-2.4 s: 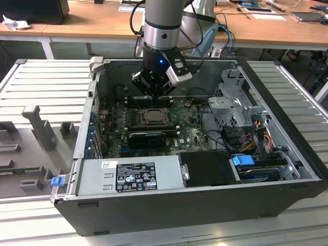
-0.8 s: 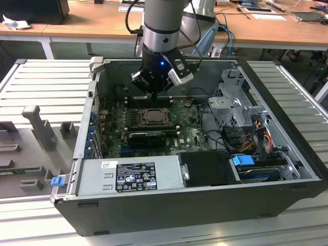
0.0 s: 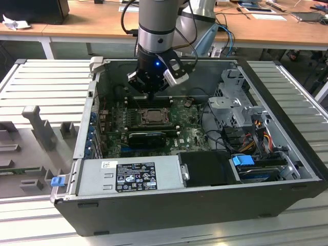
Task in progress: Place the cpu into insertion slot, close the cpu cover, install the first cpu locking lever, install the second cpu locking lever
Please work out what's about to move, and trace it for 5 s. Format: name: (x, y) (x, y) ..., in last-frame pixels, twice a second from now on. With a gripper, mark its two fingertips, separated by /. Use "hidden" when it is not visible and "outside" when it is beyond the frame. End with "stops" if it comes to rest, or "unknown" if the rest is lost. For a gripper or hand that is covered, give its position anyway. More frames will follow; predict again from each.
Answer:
gripper: (150, 101)/(150, 101) (149, 102)/(149, 102) (143, 102)/(143, 102) (141, 105)/(140, 105) (136, 105)/(136, 105) (132, 104)/(132, 104) (128, 101)/(127, 101) (128, 98)/(127, 98) (133, 98)/(132, 98) stops

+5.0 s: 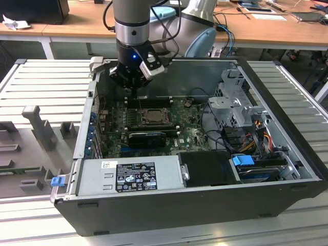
metal cpu locking lever: (140, 100) (140, 100) (141, 100) (147, 102) (152, 104) (152, 104) (152, 104) (152, 105) stops
gripper: (135, 98)/(134, 98) (136, 98)/(136, 98) (137, 98)/(137, 98) (142, 98)/(142, 98) (146, 96)/(146, 96) (148, 99)/(148, 99) (153, 100)/(152, 100) (153, 102)/(153, 102) (156, 103)/(156, 103) stops

